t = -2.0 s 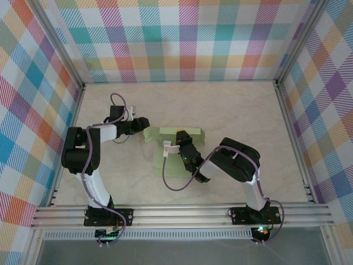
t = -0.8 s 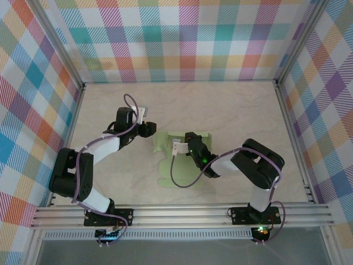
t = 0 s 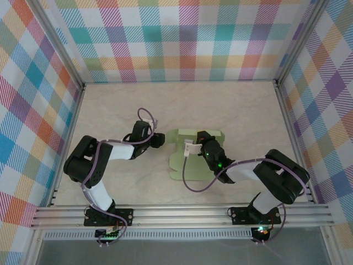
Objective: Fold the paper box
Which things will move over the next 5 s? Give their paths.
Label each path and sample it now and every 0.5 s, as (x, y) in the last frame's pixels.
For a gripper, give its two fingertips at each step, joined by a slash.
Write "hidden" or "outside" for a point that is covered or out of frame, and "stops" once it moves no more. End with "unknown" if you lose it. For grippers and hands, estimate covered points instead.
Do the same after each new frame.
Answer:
robot's left gripper: (156, 135)/(163, 136) (158, 135)/(164, 137) (165, 135)/(169, 137) (172, 144)/(175, 146) (175, 143)/(178, 146) (176, 144)/(180, 148) (176, 145)/(180, 149) (176, 144)/(180, 149) (178, 143)/(181, 146) (177, 142)/(180, 145) (178, 140)/(180, 142)

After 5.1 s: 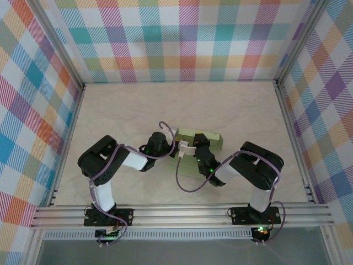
green paper box: (196, 151) (195, 150) (195, 149) (195, 148) (192, 147) (190, 146) (190, 148) (192, 144) (187, 143) (180, 144) (167, 155)
robot's left gripper: (178, 140)/(181, 141) (178, 138)/(181, 139) (180, 137)/(180, 138) (180, 137)/(181, 137) (178, 136)/(179, 136) (178, 134)/(178, 134) (182, 133)/(182, 133) (184, 127)/(184, 128) (181, 130)/(182, 130) (165, 128)/(166, 128) (151, 144)/(151, 144)
robot's right gripper: (198, 133)/(198, 133) (198, 133)/(198, 133) (198, 133)/(198, 133) (193, 136)/(194, 132) (193, 136)/(200, 123) (211, 103)/(230, 97) (211, 115)/(219, 118) (195, 125)/(200, 127) (196, 124)/(204, 128) (215, 118)/(226, 123) (214, 122)/(226, 126)

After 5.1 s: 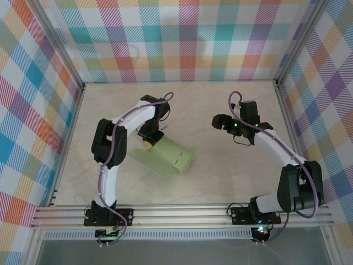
green paper box: (165, 156) (165, 155) (165, 155) (165, 155) (165, 155) (168, 153) (180, 147) (188, 143) (188, 142) (187, 138) (186, 127)
robot's left gripper: (150, 145)/(150, 145) (147, 143)/(151, 145) (144, 127)/(158, 134) (108, 119)/(131, 116) (107, 171)/(118, 161) (141, 161)/(146, 156) (168, 134)/(174, 131) (156, 139)/(163, 135) (142, 147)/(150, 143) (142, 147)/(150, 143) (139, 150)/(148, 146)
robot's right gripper: (214, 122)/(226, 126) (214, 123)/(226, 127) (211, 124)/(223, 127) (196, 132)/(209, 131) (192, 131)/(205, 130) (194, 131)/(207, 131) (201, 131)/(211, 122) (200, 133)/(206, 123) (195, 133)/(197, 128) (196, 130)/(196, 130) (200, 125)/(200, 124)

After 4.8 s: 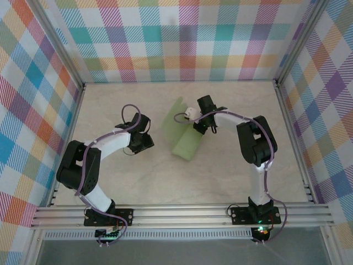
green paper box: (184, 130) (190, 121) (191, 126) stops
robot's left gripper: (141, 148)/(149, 145) (135, 154)/(146, 147) (136, 153)/(147, 146) (150, 145)/(162, 136) (168, 140)/(176, 130) (166, 149)/(172, 139) (166, 147)/(173, 137) (166, 147)/(173, 138) (169, 149)/(175, 139) (175, 144)/(178, 139) (177, 140)/(182, 137)
robot's right gripper: (197, 125)/(197, 125) (206, 126)/(207, 126) (208, 136)/(209, 136) stops

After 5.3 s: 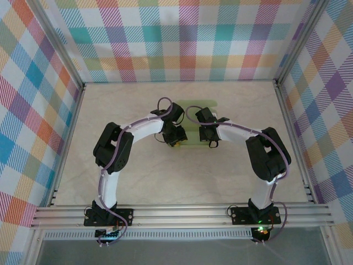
robot's left gripper: (180, 144)/(184, 141) (185, 146)/(190, 145) (183, 146)/(189, 145) (167, 134)/(176, 131) (168, 127)/(169, 127) (168, 134)/(168, 134) (165, 129)/(165, 129) (163, 121)/(163, 121) (167, 128)/(167, 128) (171, 129)/(171, 129) (172, 130)/(172, 130)

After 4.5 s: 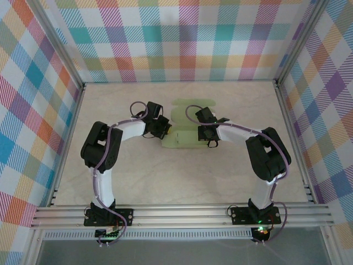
green paper box: (191, 125) (190, 126) (191, 126) (190, 126) (188, 126) (188, 124) (189, 118) (190, 112) (192, 112) (193, 115) (192, 119)
robot's left gripper: (171, 129)/(171, 129) (172, 130)/(172, 130) (178, 134)/(178, 134) (181, 131)/(181, 131) (181, 131)/(181, 131) (166, 119)/(166, 118) (134, 141)/(141, 129) (149, 134)/(156, 122) (160, 128)/(164, 122) (166, 127)/(168, 124) (172, 130)/(174, 128)
robot's right gripper: (206, 135)/(206, 135) (206, 135)/(206, 135) (206, 135)/(206, 135) (204, 135)/(204, 135) (204, 135)/(204, 135) (203, 135)/(203, 135) (204, 133)/(204, 133) (202, 126)/(202, 126) (202, 127)/(202, 127) (204, 131)/(204, 131) (203, 132)/(204, 132)

